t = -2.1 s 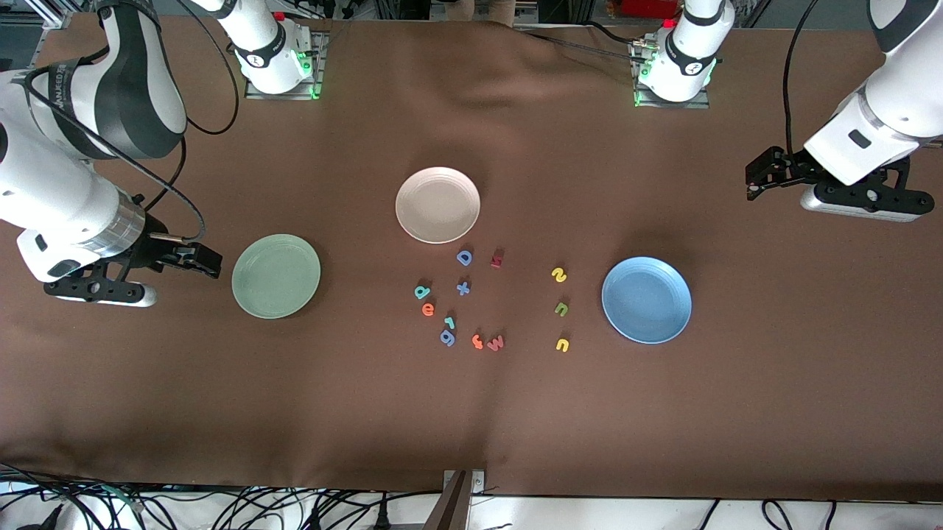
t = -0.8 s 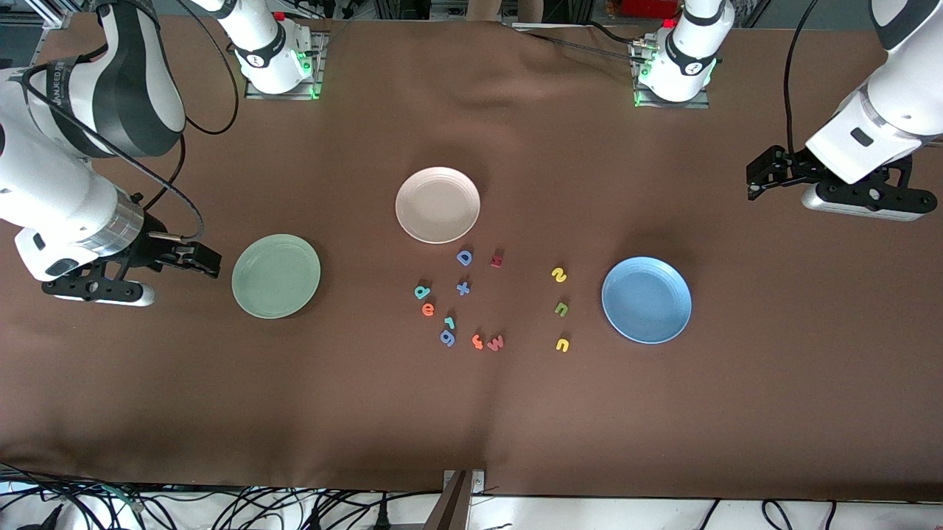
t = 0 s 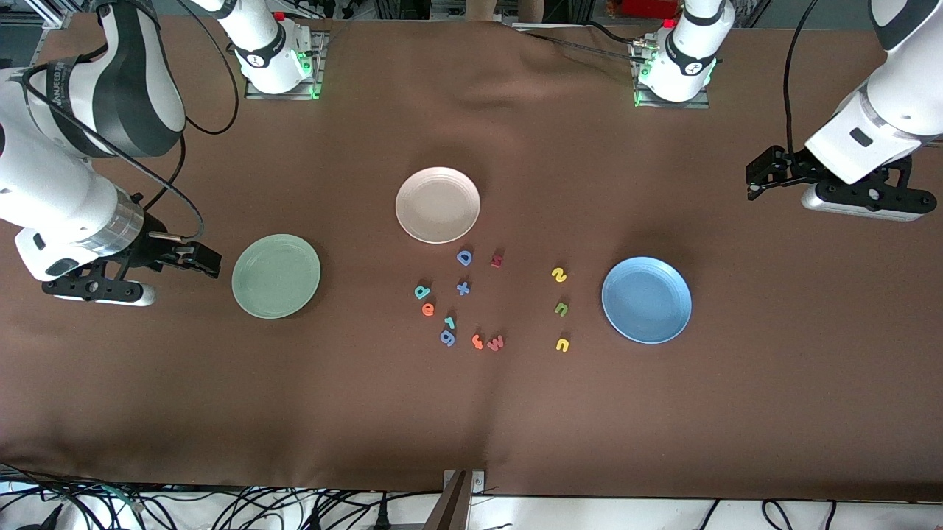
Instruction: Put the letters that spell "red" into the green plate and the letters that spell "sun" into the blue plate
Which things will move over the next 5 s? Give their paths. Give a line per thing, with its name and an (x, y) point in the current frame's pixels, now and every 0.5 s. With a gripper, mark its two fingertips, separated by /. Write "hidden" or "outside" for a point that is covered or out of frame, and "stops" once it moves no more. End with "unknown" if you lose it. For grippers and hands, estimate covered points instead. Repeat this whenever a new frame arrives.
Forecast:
robot's left gripper: (750, 194)/(810, 202) (751, 195)/(810, 202) (751, 195)/(810, 202) (751, 195)/(810, 202) (751, 195)/(810, 202) (749, 194)/(808, 202) (751, 195)/(810, 202) (751, 194)/(810, 202) (739, 202)/(795, 211) (633, 253)/(680, 269) (574, 296)/(615, 313)
robot's right gripper: (162, 268)/(214, 274) (162, 268)/(214, 274) (163, 268)/(214, 274) (163, 268)/(214, 274) (163, 268)/(214, 274) (168, 268)/(218, 273) (168, 268)/(219, 273) (168, 268)/(219, 273) (168, 268)/(219, 273) (182, 266)/(231, 271) (264, 260)/(308, 272)

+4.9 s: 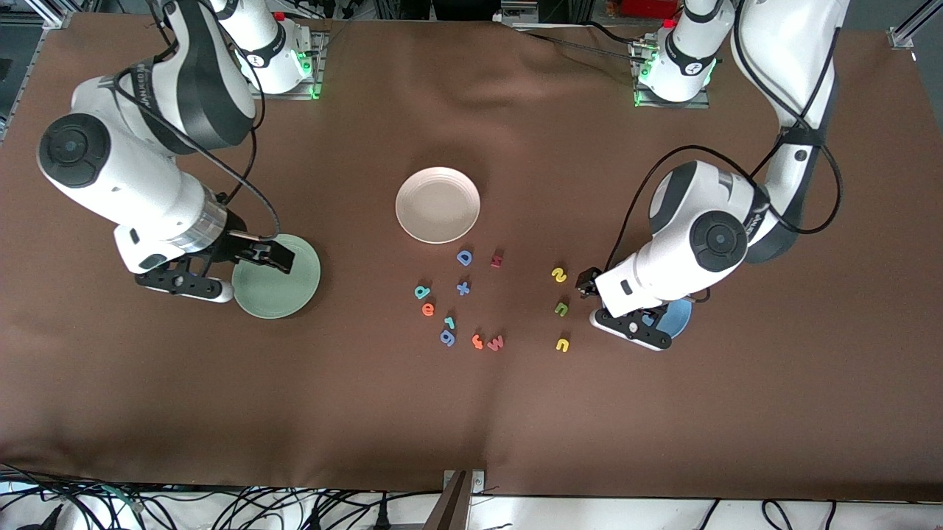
robot's left gripper: (584, 292)/(626, 310) (546, 284)/(582, 300) (538, 262)/(572, 278) (539, 262)/(572, 278) (542, 264)/(569, 279) (547, 269)/(560, 276) (567, 279)/(583, 286) (643, 303)/(659, 312) (632, 295)/(655, 311) (618, 290)/(651, 314) (567, 297)/(601, 321)
robot's right gripper: (239, 260)/(286, 270) (335, 267)/(374, 285) (384, 276)/(414, 300) (401, 281)/(425, 309) (407, 281)/(429, 309) (414, 282)/(432, 304) stops

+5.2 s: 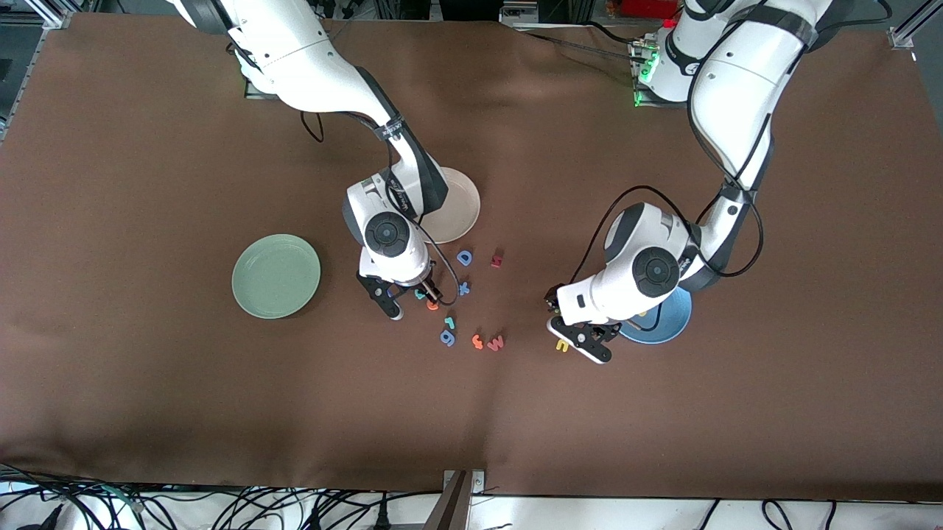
robot's left gripper: (552, 306)/(586, 329) (541, 311)/(573, 333) (542, 294)/(573, 316) (546, 292)/(573, 313) (546, 292)/(570, 312) (548, 296)/(561, 307) (555, 301)/(564, 308) (601, 312)/(611, 319) (646, 318)/(655, 326) (643, 298)/(658, 311) (623, 301)/(654, 333)
robot's right gripper: (415, 277)/(431, 296) (410, 280)/(424, 297) (406, 282)/(421, 298) (408, 281)/(423, 297) (409, 281)/(423, 296) (412, 283)/(423, 296) (411, 285)/(418, 293) (321, 277)/(332, 284) (233, 282)/(244, 286) (250, 279)/(261, 282) (250, 278)/(267, 284)

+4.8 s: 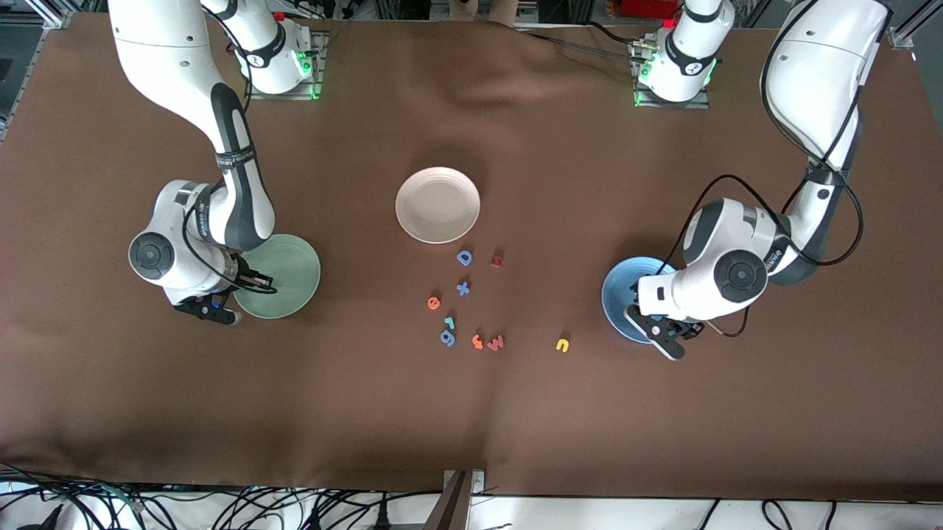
robot's left gripper: (638, 299)/(666, 325) (589, 306)/(622, 335) (551, 327)/(586, 350) (536, 332)/(572, 349) (545, 335)/(581, 351) (550, 338)/(575, 349) (558, 344)/(568, 348) (580, 329)/(591, 334) (643, 303)/(654, 308) (629, 288)/(643, 294) (622, 283)/(660, 301)
robot's right gripper: (253, 278)/(265, 282) (242, 285)/(275, 295) (307, 288)/(340, 307) (377, 294)/(406, 317) (415, 291)/(440, 313) (416, 291)/(441, 310) (420, 295)/(437, 308) (425, 299)/(434, 306) (422, 299)/(431, 306) (409, 298)/(419, 305) (409, 297)/(419, 304)

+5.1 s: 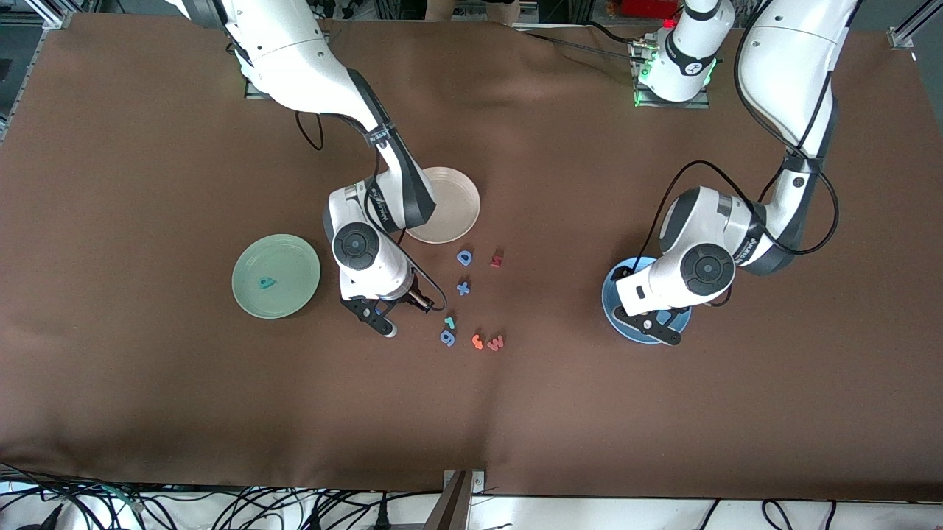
robot's left gripper: (622, 283)/(660, 301) (622, 283)/(660, 301) (622, 283)/(660, 301) (636, 287)/(678, 305) (672, 255)/(722, 274) (729, 241)/(786, 256) (763, 191)/(824, 203) (757, 180)/(817, 191) stops
robot's right gripper: (409, 297)/(419, 304) (385, 298)/(396, 305) (303, 300)/(316, 305) (263, 283)/(275, 287) (278, 270)/(290, 274) (268, 268)/(299, 277) (281, 288)/(316, 299) (357, 311)/(394, 313) (412, 333)/(448, 328) (430, 330)/(461, 324) (431, 330)/(458, 324)

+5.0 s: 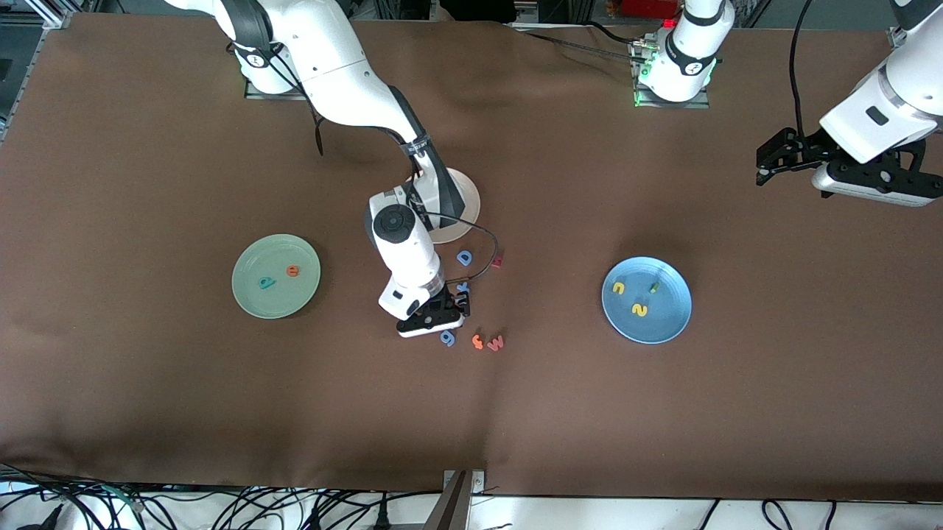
robot's right gripper: (431, 330)/(459, 324) (435, 330)/(455, 326) (444, 329)/(450, 328) (439, 329)/(443, 328) (397, 327)/(402, 326) (291, 310)/(296, 310) (266, 278)/(271, 279) (265, 264)/(269, 265) (260, 265)/(285, 269) (227, 265)/(263, 271) (172, 251)/(217, 256)

